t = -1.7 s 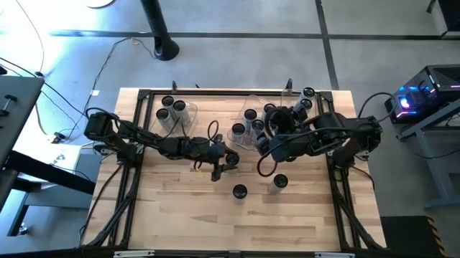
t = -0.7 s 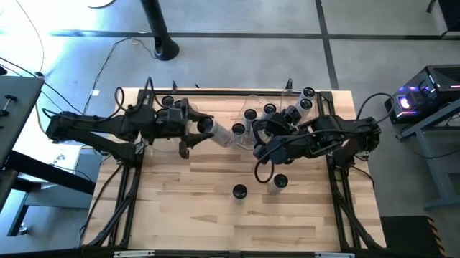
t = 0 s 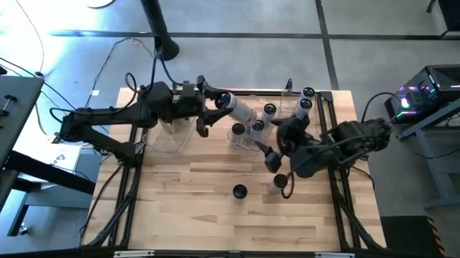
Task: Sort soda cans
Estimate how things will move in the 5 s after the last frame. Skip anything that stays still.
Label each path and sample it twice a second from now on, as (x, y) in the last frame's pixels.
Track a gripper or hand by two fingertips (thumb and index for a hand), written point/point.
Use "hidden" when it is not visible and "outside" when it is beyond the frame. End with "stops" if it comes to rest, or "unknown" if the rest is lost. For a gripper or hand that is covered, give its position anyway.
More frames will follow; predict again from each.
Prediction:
silver can with black top: (236, 109) (234, 114) (233, 116) (232, 116) (232, 116) (235, 112) (239, 106) (253, 104) (280, 110) (299, 108) (309, 104)
robot's left gripper: (232, 94)/(233, 109) (232, 98)/(231, 113) (232, 102)/(230, 117) (231, 103)/(228, 118) (231, 100)/(229, 115) (230, 88)/(230, 105) (231, 84)/(231, 101) (226, 81)/(225, 100) (229, 100)/(226, 123) (248, 93)/(247, 114) (285, 80)/(282, 98)
robot's right gripper: (255, 141)/(270, 121) (244, 128)/(260, 111) (233, 129)/(247, 110) (227, 128)/(240, 108) (225, 124)/(231, 112) (233, 122)/(240, 110) (236, 117)/(243, 105) (248, 110)/(256, 98) (273, 117)/(284, 108) (284, 116)/(294, 112) (296, 113)/(304, 106)

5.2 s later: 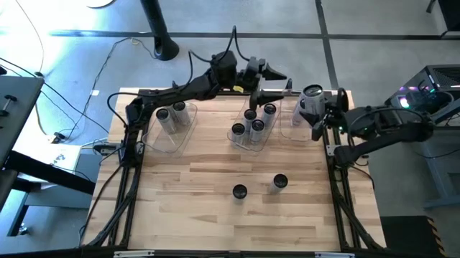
silver can with black top: (313, 102) (301, 102) (287, 102) (285, 104) (286, 104) (288, 99) (290, 92) (289, 89) (286, 87) (289, 105) (290, 118)
robot's left gripper: (287, 78)/(284, 96) (285, 83)/(281, 102) (288, 85)/(284, 105) (288, 90)/(284, 105) (287, 90)/(285, 102) (287, 80)/(286, 92) (287, 78)/(286, 90) (286, 76)/(285, 88) (283, 71)/(283, 82) (292, 98)/(292, 110) (292, 104)/(292, 115)
robot's right gripper: (300, 112)/(307, 104) (285, 117)/(290, 109) (274, 111)/(279, 103) (272, 111)/(277, 102) (275, 109)/(280, 100) (283, 102)/(291, 92) (283, 100)/(291, 90) (279, 99)/(289, 88) (302, 92)/(314, 75) (303, 91)/(316, 76) (294, 100)/(308, 87)

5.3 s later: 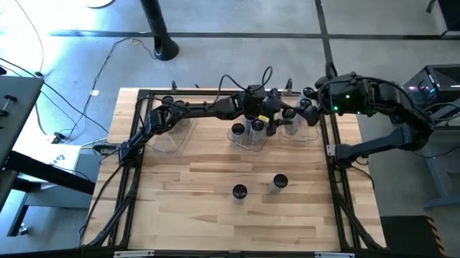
silver can with black top: (290, 122) (290, 123) (287, 127) (283, 130) (283, 133) (282, 136) stops
silver can with black top: (302, 112) (302, 112) (301, 113) (300, 116) (299, 119) (298, 122) stops
clear plastic bin: (300, 115) (300, 116) (299, 117) (297, 119) (295, 122) (294, 126) stops
robot's left gripper: (292, 109)/(292, 121) (292, 110)/(292, 122) (290, 116)/(290, 128) (285, 121)/(285, 132) (283, 132)/(282, 143) (284, 130)/(282, 145) (288, 124)/(286, 141) (289, 123)/(287, 140) (286, 100)/(286, 118) (262, 75)/(265, 93) (244, 74)/(250, 91)
robot's right gripper: (293, 109)/(305, 97) (296, 111)/(311, 100) (294, 110)/(310, 100) (293, 110)/(308, 99) (293, 110)/(308, 99) (293, 110)/(308, 99) (292, 110)/(307, 98) (291, 110)/(306, 98) (289, 108)/(303, 95) (289, 103)/(303, 88) (289, 107)/(300, 90)

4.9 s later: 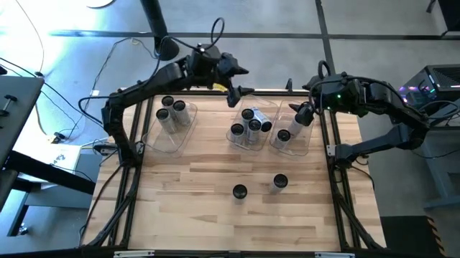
robot's left gripper: (248, 73)/(253, 90) (225, 69)/(233, 86) (203, 74)/(213, 89) (189, 62)/(195, 80) (189, 58)/(195, 74) (199, 58)/(205, 73) (199, 57)/(205, 72) (198, 54)/(203, 68) stops
robot's right gripper: (289, 105)/(301, 89) (288, 110)/(298, 92) (278, 118)/(288, 100) (272, 119)/(283, 105) (274, 117)/(283, 102) (274, 118)/(282, 104) (274, 129)/(283, 116) (269, 125)/(278, 111) (273, 121)/(283, 105) (272, 122)/(281, 107) (269, 128)/(277, 111)

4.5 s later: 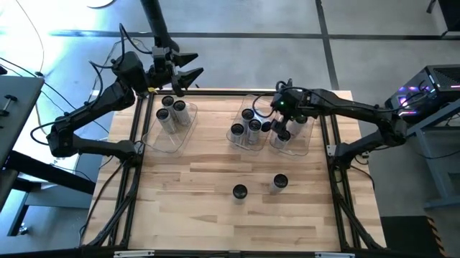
silver can with black top: (261, 119) (261, 119) (261, 119) (261, 119) (261, 119) (261, 119) (260, 118) (257, 115) (253, 112) stops
robot's left gripper: (198, 55)/(203, 68) (198, 55)/(203, 68) (195, 54)/(200, 69) (189, 52)/(193, 67) (187, 55)/(190, 71) (187, 54)/(190, 70) (186, 53)/(190, 68) (185, 52)/(189, 68) (185, 52)/(189, 67) (206, 75)/(215, 85) (215, 92)/(226, 98)
robot's right gripper: (272, 123)/(281, 107) (269, 128)/(277, 112) (271, 125)/(278, 108) (265, 125)/(272, 108) (268, 122)/(273, 108) (268, 123)/(271, 110) (266, 124)/(268, 111) (265, 117)/(267, 105) (262, 109)/(264, 98) (260, 106)/(262, 95) (259, 106)/(262, 95)

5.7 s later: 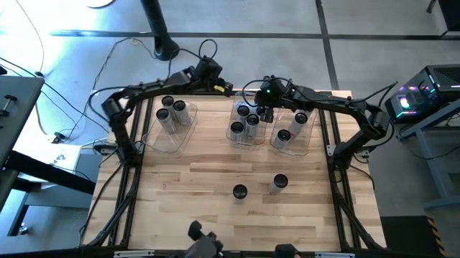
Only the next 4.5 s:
hand of passer-by on the left: outside outside outside outside outside outside outside (313, 6)/(308, 9) (343, 29)/(338, 32) (386, 71)/(380, 75)
hand of passer-by on the right: outside outside outside outside outside outside outside (362, 8)/(362, 14) (400, 26)/(395, 32) outside
hand of operator on the right: outside outside (284, 257)/(290, 252) (283, 256)/(289, 248) (281, 255)/(287, 244) (281, 253)/(287, 241) (282, 252)/(288, 239) (295, 254)/(303, 242) outside outside
robot's left gripper: (227, 84)/(227, 85) (231, 90)/(231, 90) (231, 99)/(231, 99) (233, 105)/(233, 105) (238, 109)/(238, 109) (241, 113)/(241, 113) (241, 113)/(241, 113) (235, 100)/(235, 100) (232, 84)/(232, 84) (237, 116)/(237, 118)
robot's right gripper: (259, 106)/(262, 95) (257, 105)/(260, 94) (254, 103)/(257, 92) (251, 96)/(254, 85) (249, 94)/(253, 83) (248, 94)/(252, 83) (249, 91)/(253, 80) (255, 81)/(261, 70) (270, 73)/(278, 64) (267, 94)/(272, 84)

